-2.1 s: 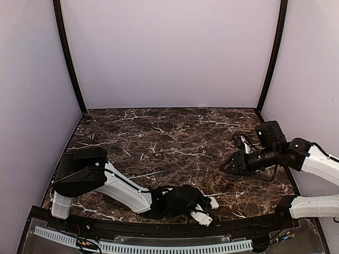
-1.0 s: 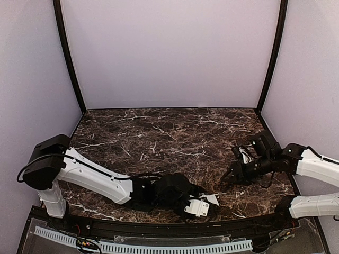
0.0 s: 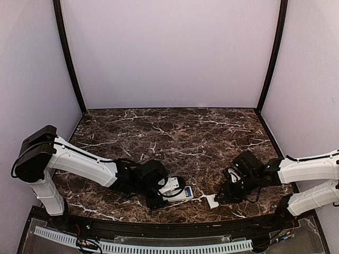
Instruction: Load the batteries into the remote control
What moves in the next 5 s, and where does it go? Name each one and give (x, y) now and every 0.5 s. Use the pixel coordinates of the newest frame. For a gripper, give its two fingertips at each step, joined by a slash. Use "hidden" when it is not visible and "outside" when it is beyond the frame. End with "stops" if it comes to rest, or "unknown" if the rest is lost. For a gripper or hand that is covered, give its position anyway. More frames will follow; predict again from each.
white remote control: (175, 195) (177, 196) (177, 204) (178, 204) stops
white battery cover: (212, 201) (212, 201) (211, 201) (204, 201) (200, 200) (199, 200) (199, 200) stops
robot's left gripper: (164, 189)/(168, 205) (168, 193)/(170, 204) (169, 200)/(171, 212) stops
robot's right gripper: (215, 200)/(221, 201) (214, 201)/(220, 202) (212, 202)/(218, 203) (205, 202)/(210, 203) (199, 199)/(205, 199) (197, 198)/(202, 198) (200, 201)/(204, 201) (200, 202)/(205, 202) (197, 200)/(203, 201) stops

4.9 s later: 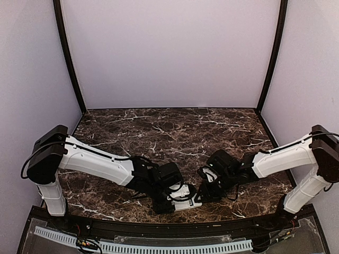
robot's left gripper: (170, 200)/(172, 213) (170, 200)/(173, 213) (167, 201)/(169, 215) (159, 197)/(164, 209) (150, 200)/(155, 208) (150, 201)/(154, 208) (149, 203)/(154, 209) stops
robot's right gripper: (195, 201)/(200, 201) (194, 201)/(200, 201) (192, 200)/(198, 200) (191, 200)/(197, 200) (191, 200)/(198, 200) (194, 197)/(202, 197) (202, 198)/(202, 198) (197, 200)/(198, 200) (198, 200)/(200, 199) (189, 193)/(201, 190) (189, 197)/(200, 195)

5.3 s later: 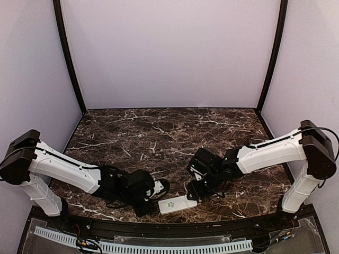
robot's left gripper: (152, 204)/(156, 210) (152, 204)/(156, 210) (152, 205)/(156, 210) (153, 206)/(156, 210) (153, 207)/(156, 211) (154, 207)/(156, 211) (154, 208)/(156, 211) (153, 202)/(156, 207) (147, 191)/(152, 197) (123, 156)/(139, 164) (125, 157)/(140, 164)
robot's right gripper: (188, 198)/(198, 195) (188, 198)/(198, 195) (203, 195)/(204, 195) (196, 202)/(196, 202) (194, 203)/(194, 203) (201, 200)/(202, 200) (194, 202)/(194, 202) (205, 190)/(207, 190) (197, 193)/(201, 191) (164, 206)/(165, 182) (167, 215)/(160, 197)

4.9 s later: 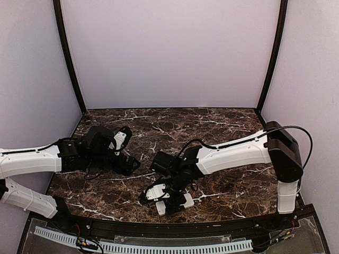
white remote control: (175, 204) (175, 203) (172, 177) (168, 143) (167, 126) (168, 127) (167, 131) (161, 147) (151, 170) stops
white battery cover: (188, 200) (188, 199) (184, 181) (177, 158) (173, 146) (173, 146) (174, 147) hidden hidden hidden hidden
robot's left gripper: (124, 157)/(139, 164) (126, 157)/(140, 165) (128, 153)/(141, 161) (147, 140)/(151, 153) (164, 124)/(163, 141) (170, 127)/(170, 138) (171, 130)/(172, 139) (150, 157)/(161, 158) (145, 172)/(157, 171) (145, 174)/(158, 173) (140, 173)/(158, 173)
robot's right gripper: (167, 215)/(160, 196) (167, 212)/(163, 202) (161, 201)/(160, 189) (159, 135)/(161, 125) (162, 115)/(164, 108) (163, 116)/(164, 109) (163, 118)/(165, 110) (179, 124)/(198, 120) (184, 145)/(205, 140) stops

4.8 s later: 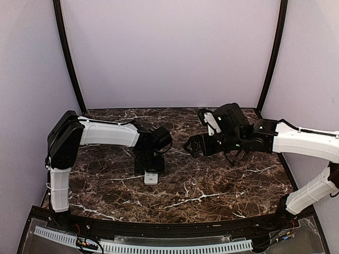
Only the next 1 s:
robot's left gripper: (143, 174)/(160, 173) (126, 151)/(149, 151) (79, 125)/(99, 119)
robot's right gripper: (185, 147)/(205, 142) (200, 142)/(220, 139) (243, 133)/(259, 137)

